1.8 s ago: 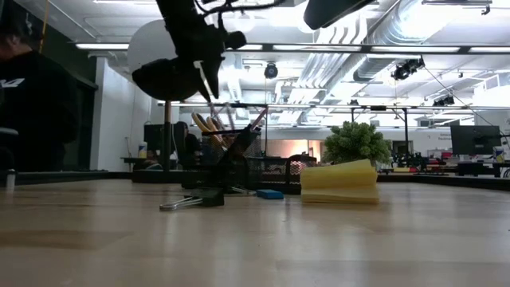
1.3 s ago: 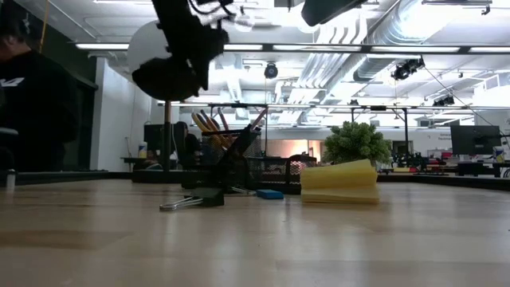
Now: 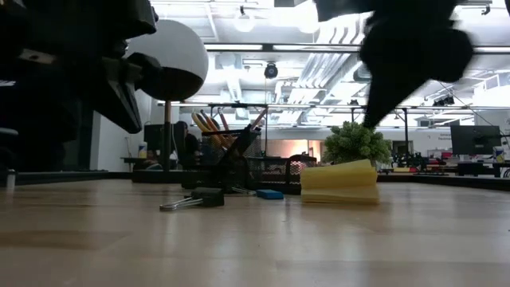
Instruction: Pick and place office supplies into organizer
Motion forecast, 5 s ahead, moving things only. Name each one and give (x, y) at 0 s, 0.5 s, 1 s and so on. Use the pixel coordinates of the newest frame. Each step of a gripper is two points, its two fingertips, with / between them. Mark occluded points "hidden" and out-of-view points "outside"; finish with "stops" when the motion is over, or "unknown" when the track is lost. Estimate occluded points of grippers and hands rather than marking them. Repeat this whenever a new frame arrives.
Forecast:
yellow sticky note pad: (339, 183) (339, 183) (339, 183) (339, 183) (339, 185) (340, 175) (310, 148) (281, 121) (269, 126) (270, 151) (272, 162)
robot's left gripper: (132, 109)/(131, 109) (139, 116)/(138, 116) (130, 131)/(129, 131) (128, 131)/(127, 131) (128, 131)/(127, 131) (126, 133)/(125, 133) (110, 144)/(109, 145) (108, 146)/(107, 146) (94, 145)/(93, 146) (83, 142)/(82, 143) (83, 143)/(82, 143)
robot's right gripper: (367, 126)/(368, 120) (317, 114)/(318, 114) (317, 141)/(320, 140) (327, 183)/(325, 176) (324, 203)/(323, 196) (326, 190)/(326, 189) (273, 102)/(273, 102) (260, 105)/(261, 105) (257, 126)/(258, 126) (261, 152)/(262, 151) (265, 174)/(266, 172)

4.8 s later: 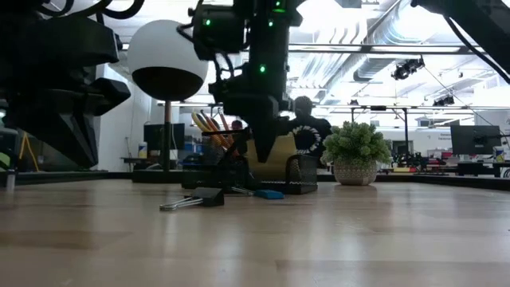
yellow sticky note pad: (272, 159) (272, 166) (272, 173) stops
robot's right gripper: (262, 161)/(263, 161) (264, 179)/(265, 178) (262, 183)/(266, 180) (265, 184)/(270, 177) (267, 184)/(274, 177) (270, 175)/(276, 167) (251, 150)/(266, 147) (252, 165)/(288, 160) (241, 186)/(278, 181) (247, 193)/(281, 187) (251, 197)/(281, 191)

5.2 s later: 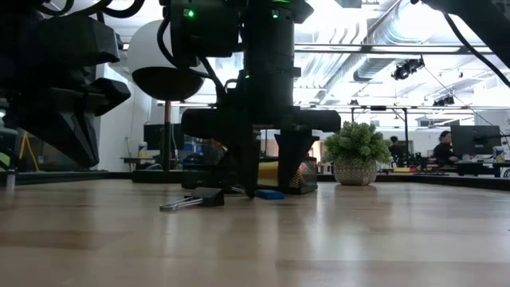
blue eraser: (269, 194) (270, 194) (271, 186) (261, 170) (214, 137) (214, 147) (215, 157) (218, 163) hidden hidden hidden
robot's right gripper: (251, 197)/(281, 192) (261, 196)/(274, 193) (265, 195)/(275, 192) (259, 172)/(269, 170) (211, 135)/(218, 135) (206, 139)/(211, 138) (211, 155)/(215, 153) (214, 159)/(218, 157) (219, 161)/(224, 157) (220, 161)/(226, 156) (219, 157)/(225, 152)

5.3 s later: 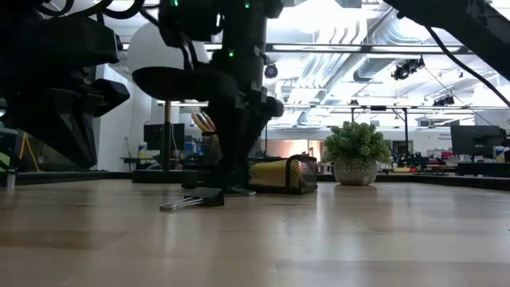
black binder clip: (236, 189) (236, 189) (235, 189) (234, 190) (230, 183) (221, 167) (214, 155) (218, 161) hidden hidden hidden
robot's left gripper: (82, 143)/(80, 143) (82, 142)/(81, 142) (82, 142)/(81, 142) (82, 142)/(81, 142) (82, 142)/(81, 142) (81, 143)/(80, 143) (73, 147)/(72, 147) stops
robot's right gripper: (227, 165)/(237, 165) (225, 175)/(236, 174) (228, 193)/(239, 190) (232, 198)/(235, 197) (222, 182)/(222, 182) (203, 153)/(204, 153) (208, 155)/(208, 155) (218, 160)/(218, 160) (219, 162)/(221, 161) (218, 155)/(220, 154) (228, 144)/(230, 144)

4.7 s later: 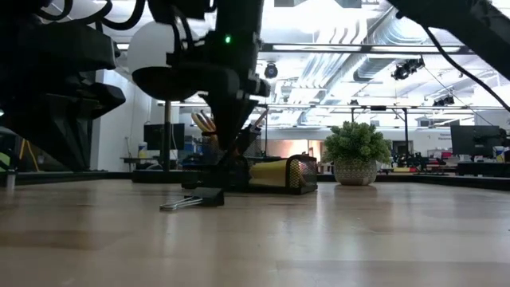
black binder clip: (197, 199) (197, 199) (195, 198) (194, 198) (194, 198) (194, 198) (193, 198) (198, 198) (201, 189) (203, 160) (207, 154)
robot's left gripper: (73, 148)/(72, 148) (66, 156)/(64, 157) (48, 166)/(47, 166) (25, 170)/(24, 170) (16, 171)/(14, 171) (16, 171)/(15, 171) (17, 171)/(15, 171) (18, 171)/(16, 171) (17, 171)/(16, 171) (5, 175)/(3, 175) outside
robot's right gripper: (223, 149)/(225, 148) (223, 140)/(225, 139) (211, 204)/(211, 203) (196, 185)/(195, 184) (194, 185)/(184, 180) (191, 189)/(181, 185) (192, 205)/(181, 200) (190, 209)/(188, 208) (191, 205)/(191, 204) (192, 161)/(192, 161) (198, 155)/(198, 155)

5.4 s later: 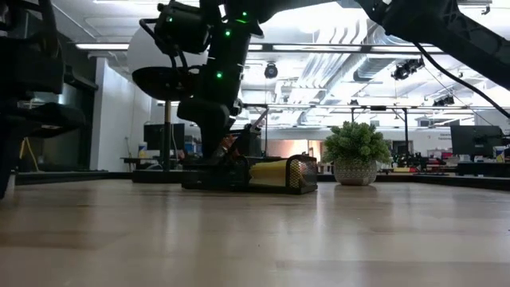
robot's left gripper: outside outside outside outside (100, 63)/(99, 63) outside outside outside (121, 0)/(121, 0) (114, 9)/(114, 9) (116, 25)/(116, 25)
robot's right gripper: (205, 157)/(205, 157) (204, 158)/(206, 157) (203, 155)/(207, 152) (232, 122)/(232, 122) (252, 94)/(252, 94) (245, 97)/(245, 97) (264, 134)/(264, 134) (258, 141)/(258, 141) (252, 142)/(252, 142) (248, 146)/(248, 146) (287, 142)/(287, 142)

